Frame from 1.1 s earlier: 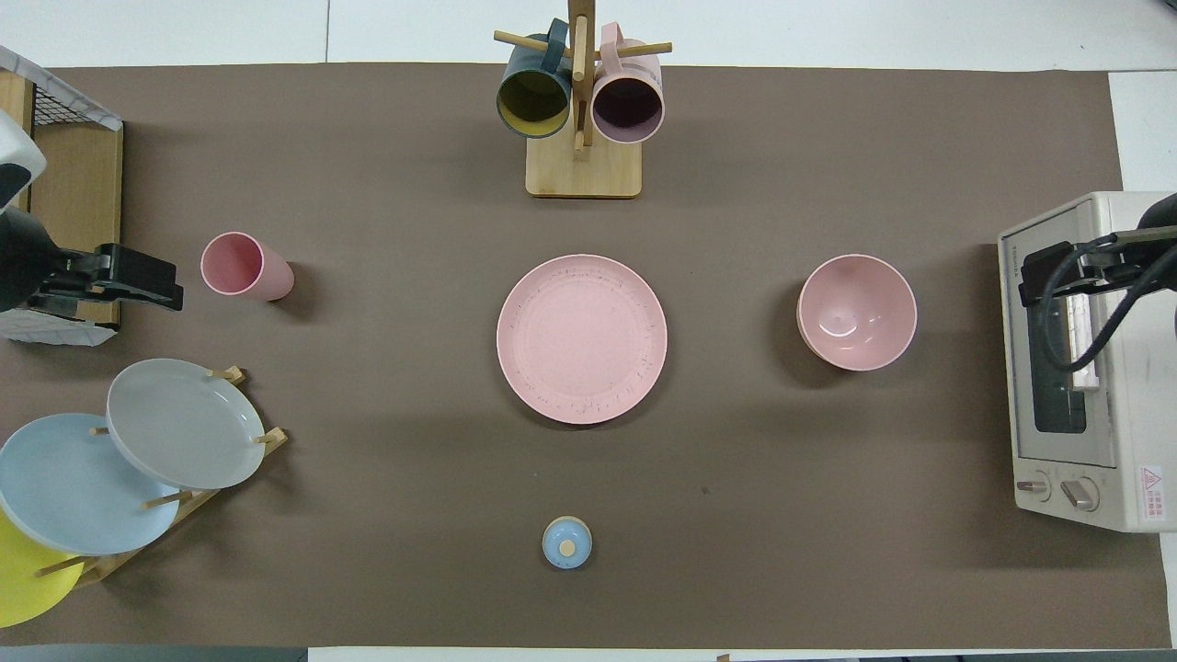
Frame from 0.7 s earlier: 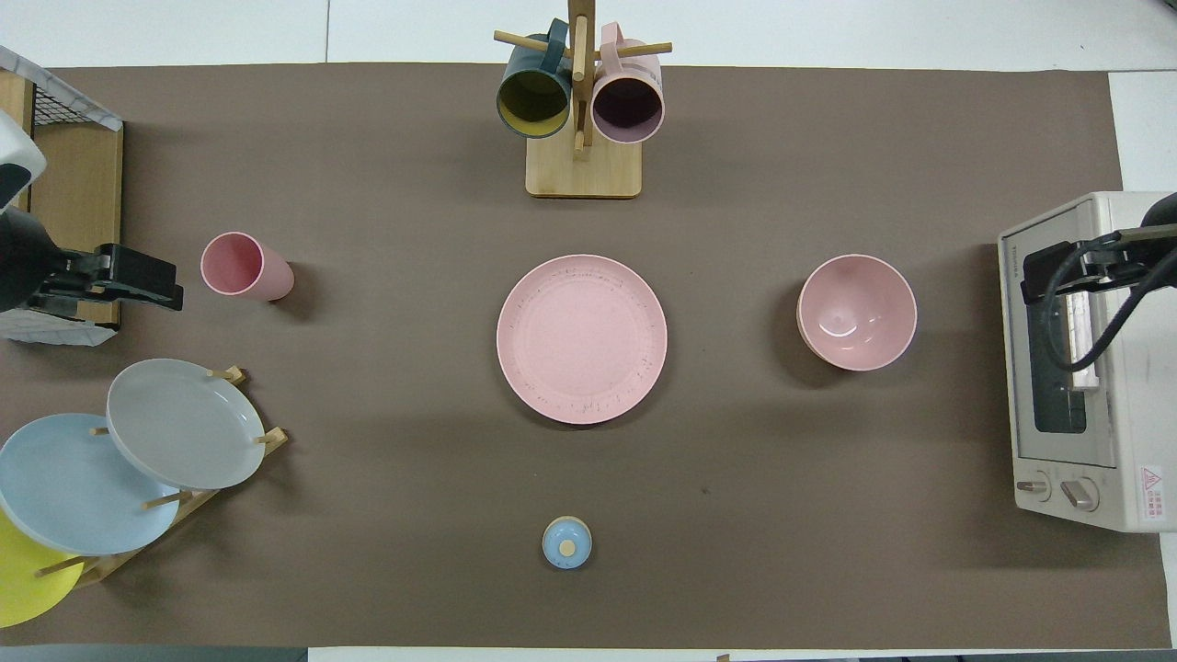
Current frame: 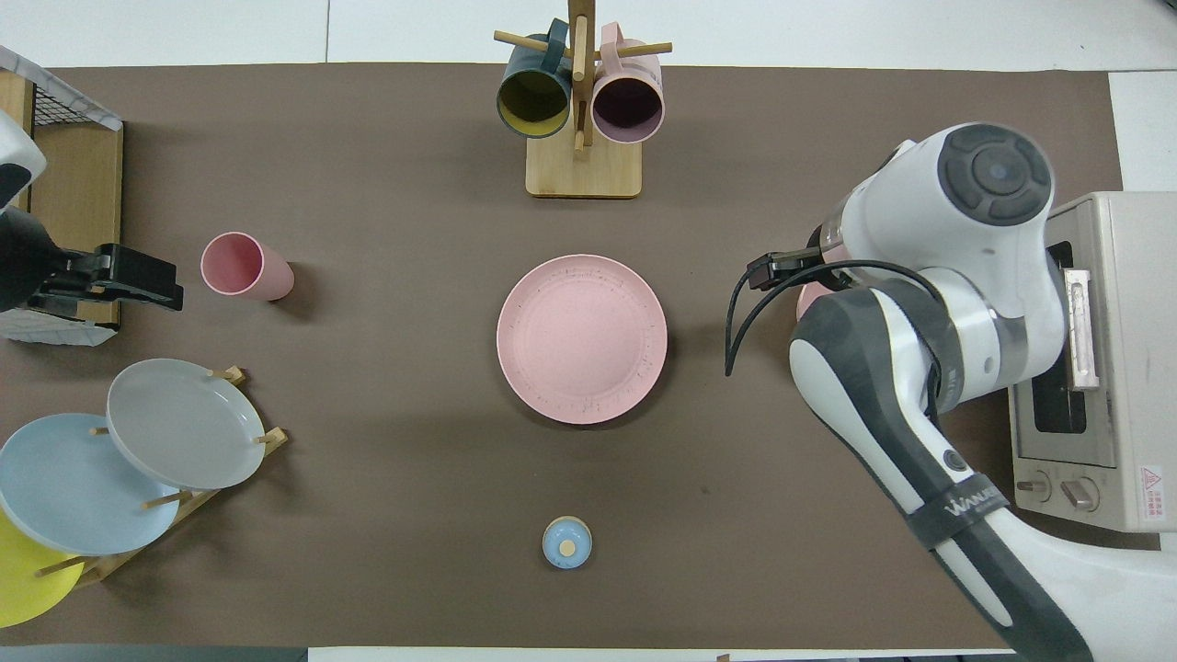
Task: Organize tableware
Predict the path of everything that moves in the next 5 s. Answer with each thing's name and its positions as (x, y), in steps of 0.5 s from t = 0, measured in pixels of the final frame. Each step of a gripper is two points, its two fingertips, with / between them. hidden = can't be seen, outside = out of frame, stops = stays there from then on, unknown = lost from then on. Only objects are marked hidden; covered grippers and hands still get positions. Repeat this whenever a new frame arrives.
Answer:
pink bowl: (857, 313) (857, 313) (857, 313) hidden (598, 326) (581, 342) stops
pink handleless cup: (246, 267) (246, 267) (246, 267) (246, 267) (246, 267) (246, 267) (246, 267) (246, 263) (231, 246) hidden hidden
robot's left gripper: (170, 296)/(70, 303) (173, 297)/(73, 303) (173, 297)/(72, 303) (171, 295)/(70, 301) (241, 245)/(159, 251) (286, 233)/(214, 240) (292, 240)/(224, 248) (284, 252)/(257, 256) (257, 237)/(253, 237) (348, 220)/(343, 221) (572, 287)/(568, 288)
robot's right gripper: (839, 266)/(765, 275) (820, 302)/(758, 312) (803, 318)/(791, 321) (765, 297)/(762, 297) (554, 336)/(551, 336) (524, 341)/(522, 341) (535, 340)/(520, 339) (603, 291)/(542, 289) (840, 252)/(741, 264) (999, 271)/(900, 283) (1038, 277)/(940, 282)

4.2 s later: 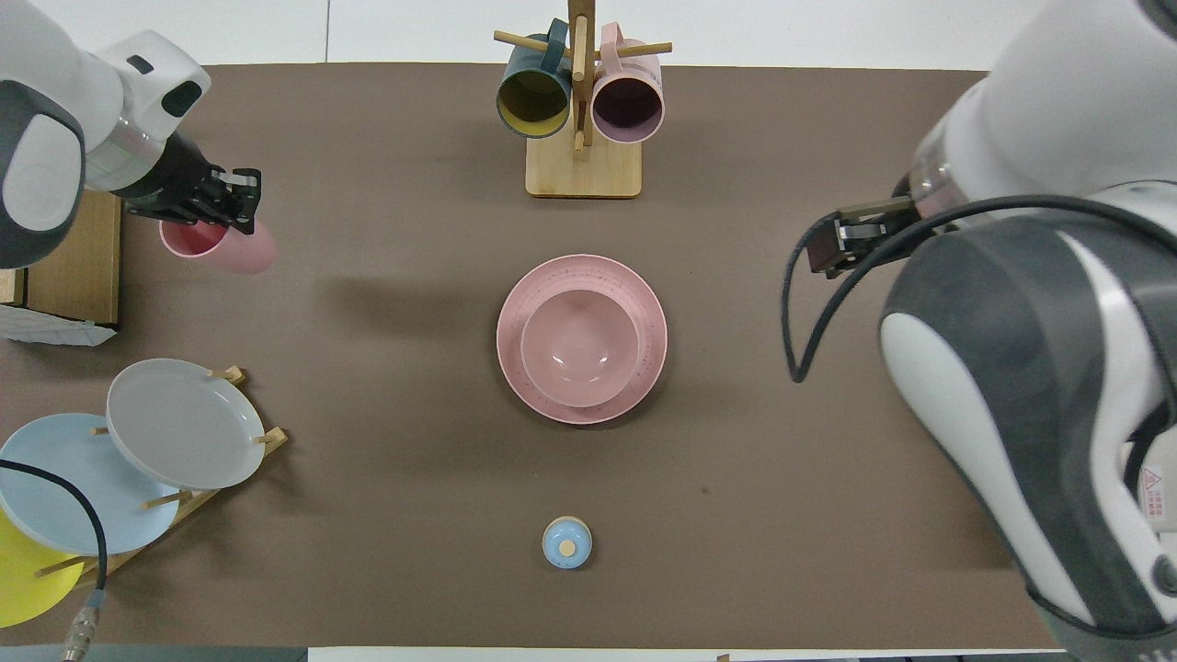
pink handleless cup: (217, 235) hidden hidden hidden hidden hidden (583, 342) stops
robot's left gripper: (245, 222)/(241, 223) (482, 246)/(478, 247) (577, 296)/(574, 297) (591, 311)/(588, 312) (600, 322)/(597, 323) (605, 329)/(599, 330) (609, 302)/(544, 323) (319, 241)/(224, 273) (141, 291)/(42, 306) (147, 306)/(45, 316) (131, 303)/(25, 310)
robot's right gripper: (934, 248)/(833, 262) (1004, 280)/(906, 291) (1056, 264)/(959, 271) (1063, 289)/(967, 297) (1083, 288)/(986, 296) (1085, 286)/(990, 293) (1096, 281)/(1000, 286) (1120, 286)/(1022, 288) (1132, 287)/(1032, 289) stops

